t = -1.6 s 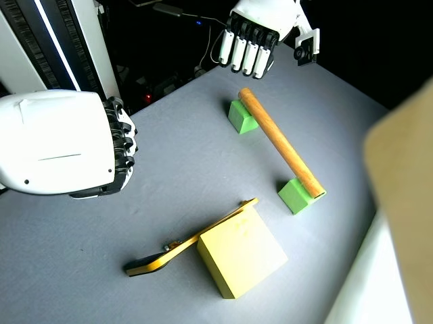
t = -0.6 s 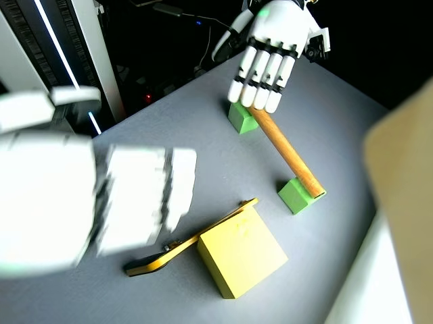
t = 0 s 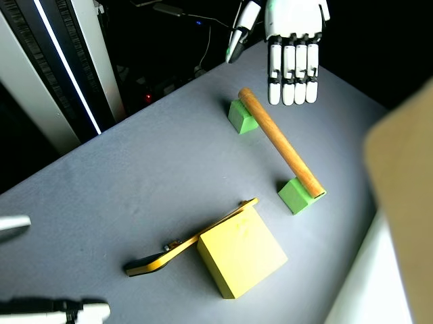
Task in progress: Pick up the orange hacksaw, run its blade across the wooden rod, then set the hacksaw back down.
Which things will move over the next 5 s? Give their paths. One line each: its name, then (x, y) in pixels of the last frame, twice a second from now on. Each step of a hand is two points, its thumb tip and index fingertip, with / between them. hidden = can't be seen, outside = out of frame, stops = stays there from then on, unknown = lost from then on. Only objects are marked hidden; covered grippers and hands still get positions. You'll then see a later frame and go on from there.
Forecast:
orange hacksaw with black handle: (188, 242) (188, 242) (188, 242) (188, 242) (188, 242) (188, 242) (188, 242) (188, 241) (184, 233) (171, 209) (169, 209)
left robot hand: (30, 221)/(109, 308) (65, 229)/(134, 304) (99, 237)/(159, 300) (121, 242)/(180, 292) (130, 242)/(195, 281) (147, 240)/(210, 273) (156, 234)/(216, 267) (160, 235)/(218, 266) (166, 237)/(209, 254) (165, 213)/(176, 211) (158, 213)/(171, 210)
right robot hand: (229, 61)/(274, 103) (218, 58)/(255, 101) (208, 54)/(236, 98) (205, 57)/(231, 100) (211, 64)/(239, 106) stops

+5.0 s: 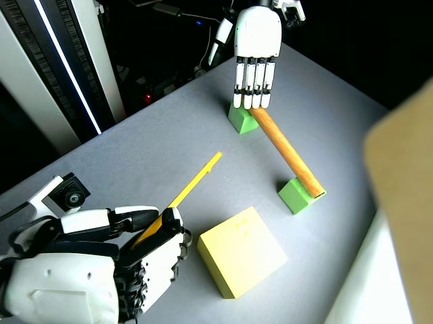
orange hacksaw with black handle: (169, 209) (211, 198) (252, 188) (269, 174) (276, 162) (266, 161) (259, 159) (261, 162) (272, 155) (286, 146) (276, 154)
left robot hand: (158, 213)/(171, 210) (207, 195)/(220, 190) (255, 176)/(270, 171) (272, 164)/(286, 157) (276, 155)/(290, 148) (264, 156)/(277, 152) (255, 157)/(265, 155) (253, 162)/(264, 161) (263, 157)/(275, 156) (274, 147)/(286, 146) (263, 155)/(274, 153)

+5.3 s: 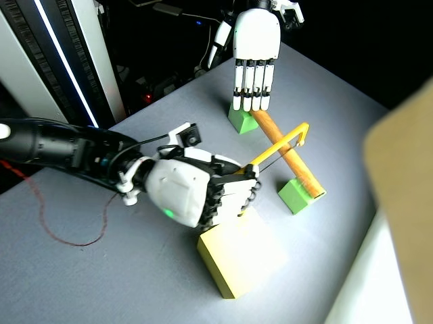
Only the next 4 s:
orange hacksaw with black handle: (253, 165) (221, 177) (185, 190) (169, 200) (170, 199) (186, 228) stops
left robot hand: (241, 167)/(252, 166) (209, 176)/(220, 175) (175, 186)/(184, 187) (161, 197)/(169, 199) (160, 194)/(166, 198) (162, 160)/(187, 223) (155, 109)/(217, 164) (125, 114)/(162, 121) (105, 113)/(120, 108)
right robot hand: (209, 67)/(236, 109) (209, 67)/(236, 109) (209, 67)/(236, 109) (208, 68)/(235, 109) (207, 70)/(234, 111) (206, 67)/(232, 108) (198, 56)/(214, 101) (211, 60)/(206, 70) (224, 53)/(211, 57)

